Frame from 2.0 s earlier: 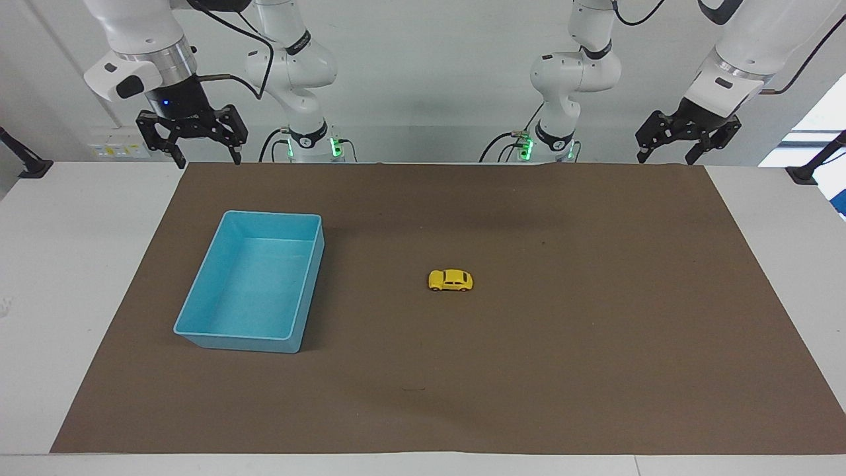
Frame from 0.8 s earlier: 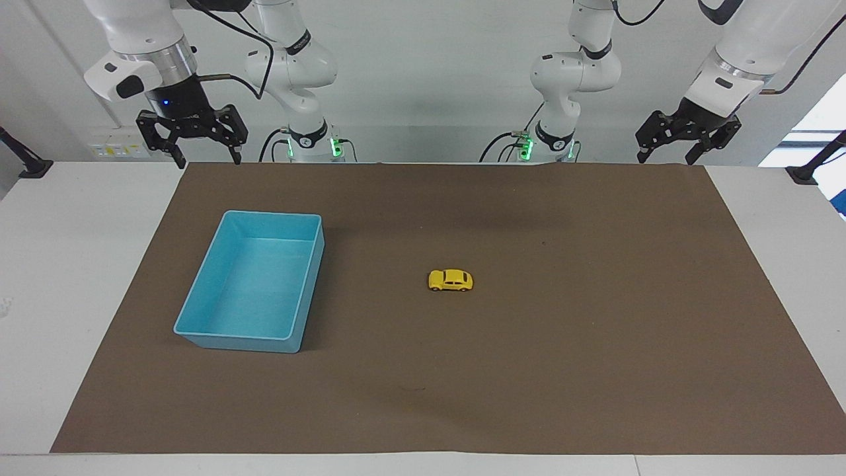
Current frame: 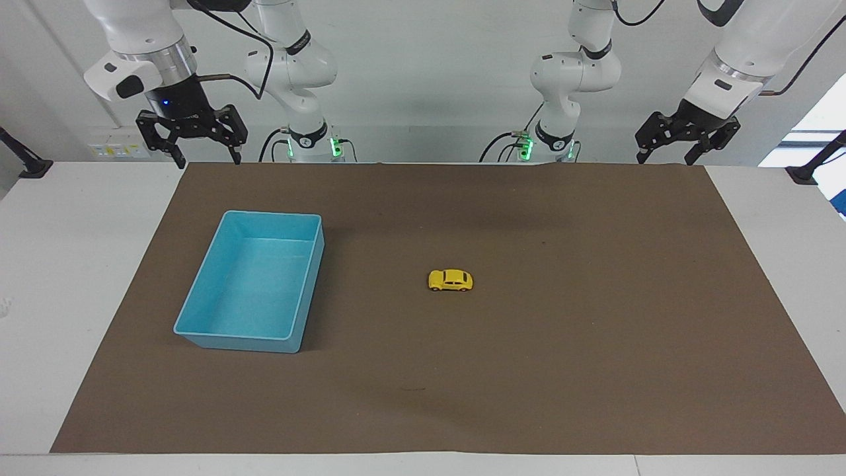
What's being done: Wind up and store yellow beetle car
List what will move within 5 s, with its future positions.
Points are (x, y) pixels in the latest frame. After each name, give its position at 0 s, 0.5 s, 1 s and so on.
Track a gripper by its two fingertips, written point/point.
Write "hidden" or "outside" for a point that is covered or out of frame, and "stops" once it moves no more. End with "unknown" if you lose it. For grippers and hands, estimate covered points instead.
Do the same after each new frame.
robot's left gripper: (643, 160)/(687, 160) (643, 163)/(687, 164) (648, 165)/(689, 161) (637, 175)/(670, 162) (594, 207)/(618, 185) (562, 241)/(570, 211) (523, 268)/(519, 236) (499, 275)/(489, 243) (492, 277)/(481, 246) (458, 281)/(449, 250) (454, 287)/(445, 256)

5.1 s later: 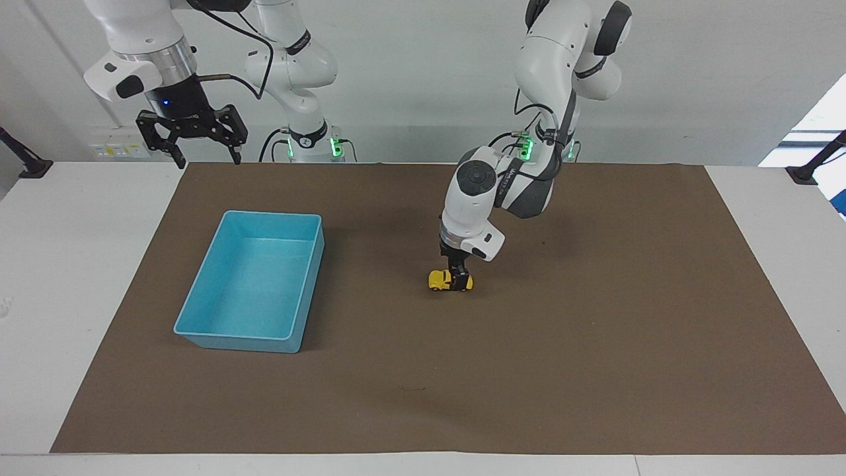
yellow toy beetle car: (451, 280) (451, 280) (450, 280) (454, 281) (468, 283) (484, 286) (498, 287) (506, 288) (453, 294) (364, 302) (335, 307)
robot's left gripper: (454, 287)/(445, 257) (453, 287)/(446, 262) (452, 284)/(448, 271) (456, 285)/(452, 272) (470, 287)/(465, 274) (487, 290)/(482, 277) (503, 292)/(497, 279) (510, 294)/(505, 280) (536, 306)/(523, 273) (538, 303)/(524, 270) (543, 302)/(531, 269)

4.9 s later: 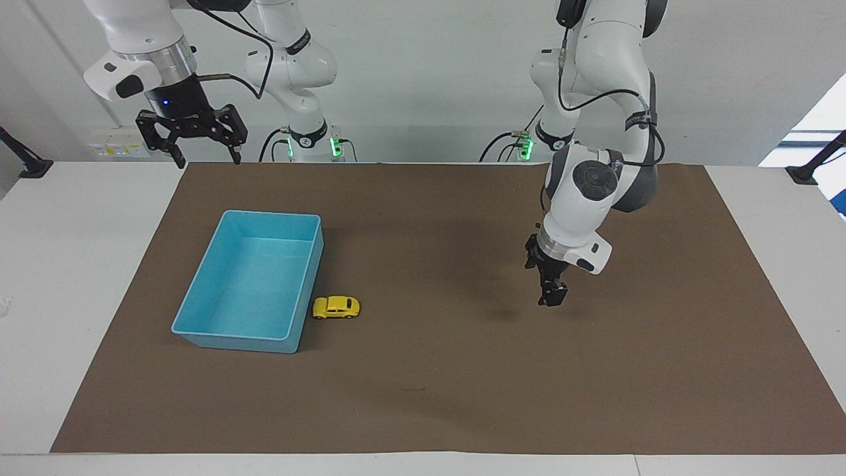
robot's left gripper: (543, 302)/(529, 269) (546, 300)/(537, 267) (577, 284)/(577, 252) (603, 272)/(613, 244) (610, 252)/(638, 233) (618, 223)/(658, 220) (626, 181)/(669, 180) (628, 171)/(672, 170) (629, 171)/(673, 170) (626, 165)/(669, 164) (627, 162)/(670, 162)
robot's right gripper: (184, 164)/(236, 161) (172, 164)/(224, 162) (185, 163)/(236, 158) (206, 168)/(256, 152) (216, 176)/(258, 150) (249, 216)/(276, 183) (280, 253)/(295, 216) (296, 268)/(307, 231) (304, 296)/(315, 259) (309, 309)/(318, 272) (323, 320)/(330, 284)

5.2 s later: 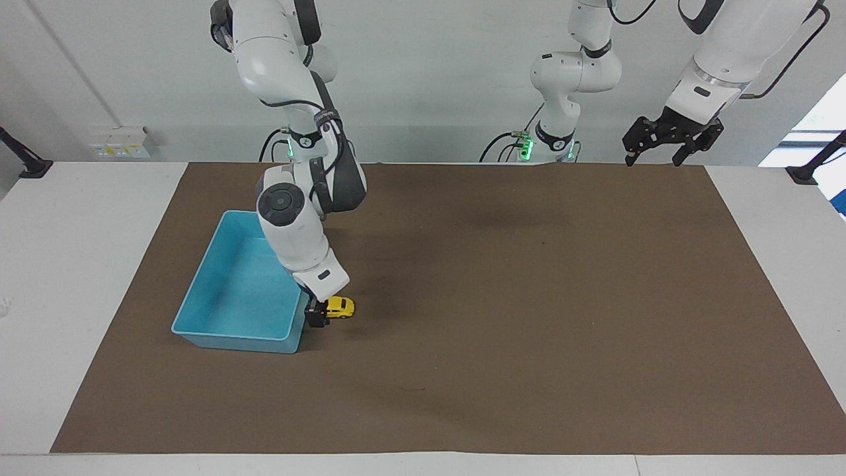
yellow toy beetle car: (330, 308) (330, 308) (330, 308) (330, 308) (331, 308) (334, 308) (339, 301) (343, 291) (331, 282) (286, 272) (269, 265)
robot's right gripper: (324, 321)/(331, 285) (326, 323)/(333, 289) (329, 320)/(332, 290) (330, 317)/(332, 294) (332, 314)/(333, 298) (337, 313)/(338, 297) (336, 310)/(338, 294) (343, 294)/(345, 277) (310, 279)/(314, 261) (274, 274)/(279, 256) (264, 269)/(268, 253)

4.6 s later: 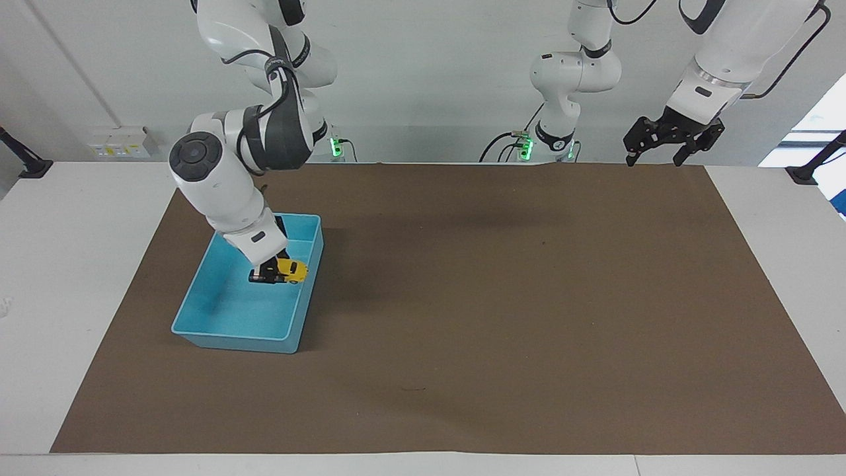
yellow toy beetle car: (282, 271) (266, 263) (263, 267) (261, 271) (262, 278) stops
robot's right gripper: (272, 271)/(277, 253) (262, 269)/(267, 253) (255, 270)/(260, 255) (259, 277)/(264, 262) (262, 285)/(266, 270) (262, 285)/(266, 270) (257, 293)/(265, 262) (249, 293)/(259, 260) (243, 292)/(254, 258) (244, 292)/(256, 258) (241, 285)/(256, 251)

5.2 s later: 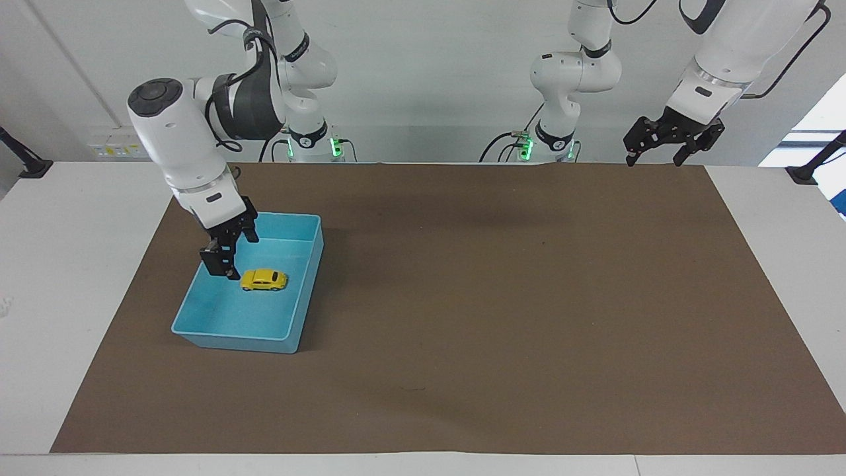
robot's right gripper: (236, 278)/(253, 244) (230, 251)/(255, 218) (226, 241)/(256, 210) (218, 223)/(254, 195) (199, 200)/(246, 179) (204, 188)/(252, 173) (190, 175)/(237, 168) (187, 169)/(234, 168) stops

